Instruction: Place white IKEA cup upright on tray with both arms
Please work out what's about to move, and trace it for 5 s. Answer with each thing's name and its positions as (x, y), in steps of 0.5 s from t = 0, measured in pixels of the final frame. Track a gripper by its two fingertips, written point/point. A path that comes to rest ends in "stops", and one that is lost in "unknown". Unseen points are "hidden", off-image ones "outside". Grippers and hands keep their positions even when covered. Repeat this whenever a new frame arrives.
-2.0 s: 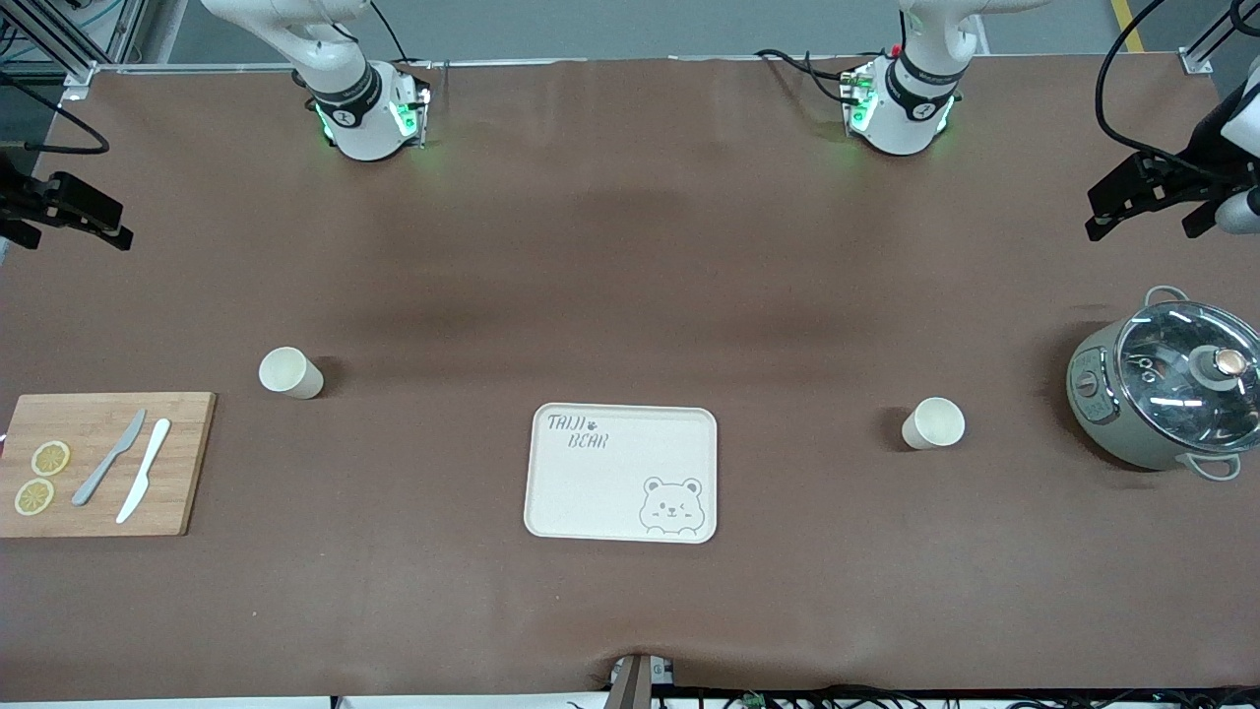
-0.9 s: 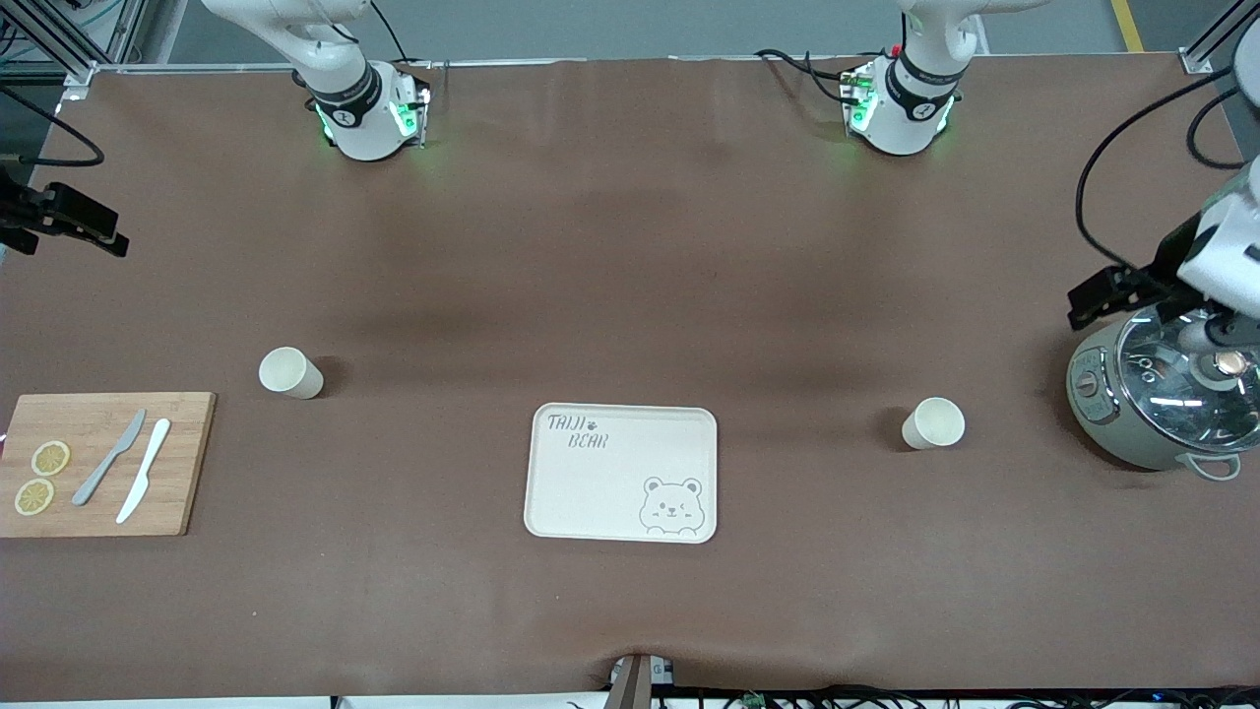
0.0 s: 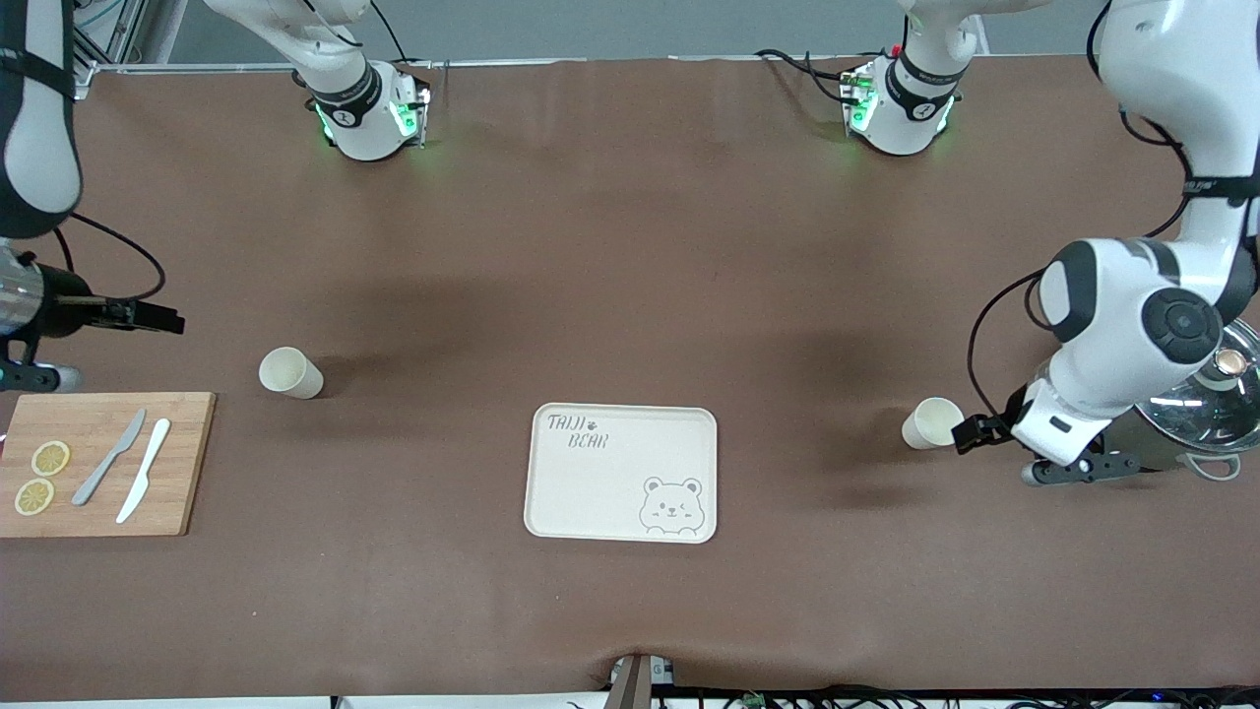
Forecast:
white cup: (291, 372) (291, 372) (291, 372) (291, 372) (295, 366) (291, 363) (275, 363) (259, 369) (300, 378) (383, 407) (484, 425)
white cup: (933, 423) (933, 423) (933, 423) (933, 423) (933, 423) (912, 434) (858, 440) (761, 433) (695, 441) (687, 457) (683, 457)
robot's left gripper: (962, 449)/(1020, 443) (941, 463)/(995, 457) (948, 435)/(1001, 428) (945, 419)/(988, 413) (939, 422)/(962, 420) (936, 442)/(937, 442) (883, 441)/(885, 440) (773, 427)/(774, 426) (706, 436)/(708, 435) (698, 453)/(700, 452) (695, 454)/(697, 453)
robot's right gripper: (112, 320)/(178, 325) (169, 344)/(228, 349) (199, 345)/(254, 350) (245, 353)/(280, 356) (265, 358)/(277, 360) (267, 356)/(270, 356) (254, 359)/(257, 359) (230, 364)/(233, 364) (276, 371)/(279, 372) (363, 397)/(366, 398) (469, 411)/(472, 413)

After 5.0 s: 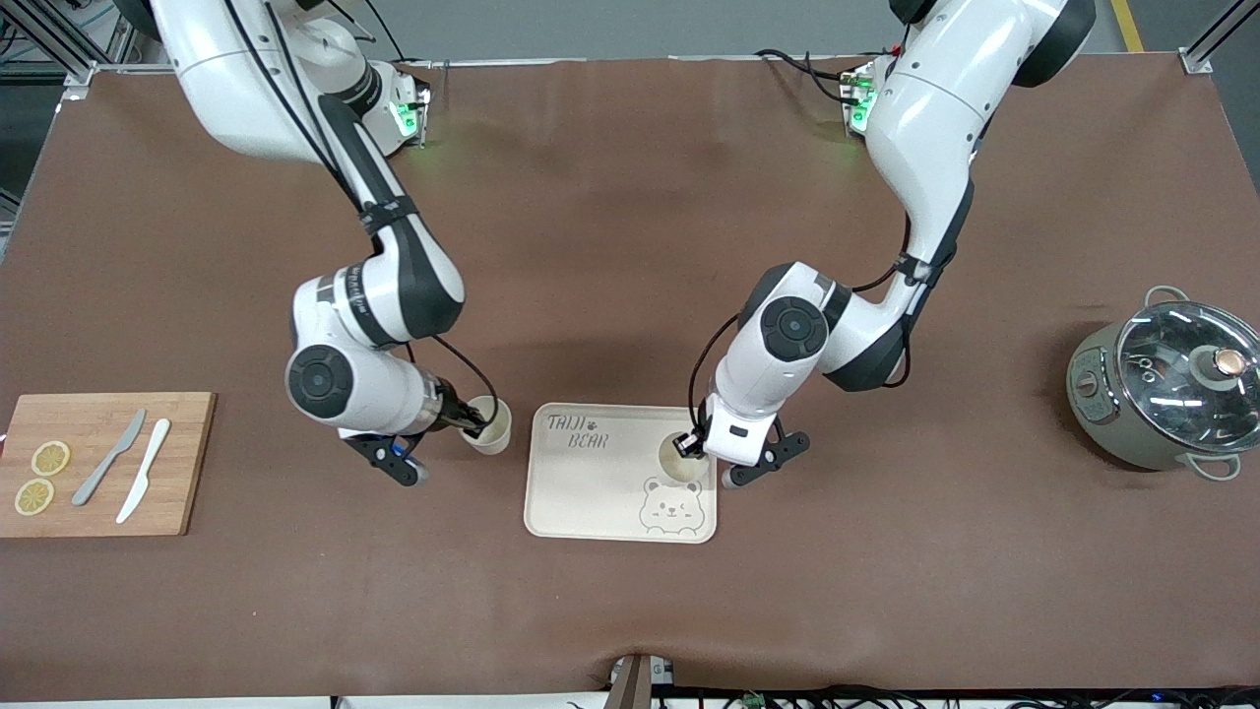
white cup: (486, 425) (532, 434) (555, 429) stops
robot's left gripper: (696, 454)/(697, 453) (710, 465)/(711, 464) (699, 464)/(706, 461) (689, 480)/(731, 461) (805, 454)/(866, 428) (956, 404)/(1028, 386) (1101, 321)/(1183, 304) (1125, 261)/(1216, 246) (1147, 227)/(1243, 214) (1093, 218)/(1181, 210) (1086, 217)/(1173, 208)
robot's right gripper: (471, 412)/(473, 413) (521, 423)/(523, 425) (545, 413)/(548, 415) (529, 413)/(556, 434) (466, 410)/(512, 446) (353, 371)/(402, 413) (201, 328)/(259, 356) (88, 250)/(160, 262) (46, 223)/(126, 231) (40, 231)/(121, 238) (40, 233)/(122, 238)

